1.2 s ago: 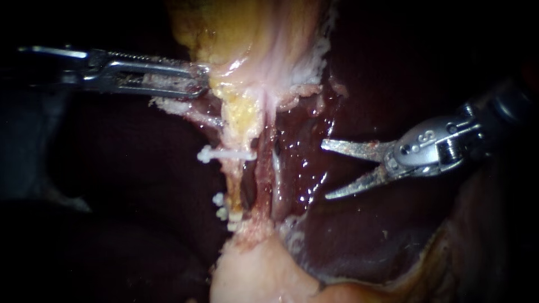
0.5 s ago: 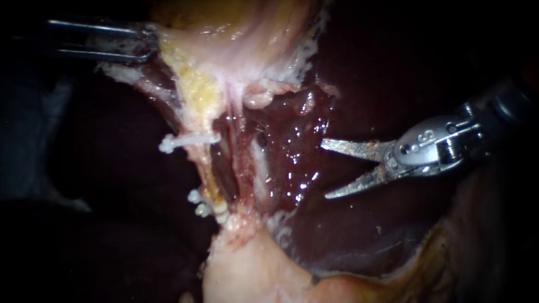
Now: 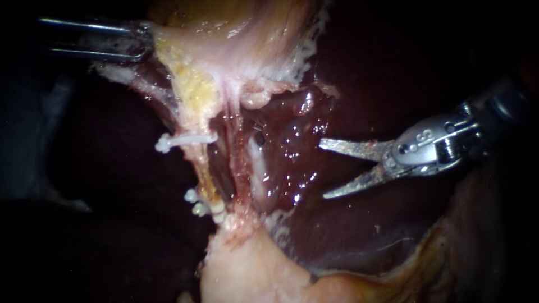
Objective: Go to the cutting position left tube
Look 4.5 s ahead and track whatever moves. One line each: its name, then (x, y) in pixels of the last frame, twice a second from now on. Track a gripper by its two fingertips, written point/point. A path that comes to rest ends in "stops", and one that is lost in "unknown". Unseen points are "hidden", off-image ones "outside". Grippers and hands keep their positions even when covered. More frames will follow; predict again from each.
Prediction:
yellowish duct with white clips: (197, 146) (199, 148) (201, 150) (201, 151) (200, 152) (199, 154) (198, 156) (190, 168) (190, 165) (194, 156)
left gripper: (152, 31)/(149, 54) (156, 33)/(152, 56) (160, 35)/(156, 59) (161, 36)/(157, 60) (162, 37)/(158, 61) (163, 38)/(159, 61) (164, 39)/(160, 62) (163, 44)/(158, 67) (162, 41)/(157, 65) (162, 35)/(157, 58)
right gripper: (319, 143)/(323, 196) (277, 155)/(277, 205) (235, 167)/(232, 215) (227, 161)/(226, 205) (201, 162)/(198, 205) (175, 163)/(170, 206) (149, 164)/(142, 206) (128, 190)/(123, 237) (125, 209)/(121, 240) (128, 229)/(125, 233)

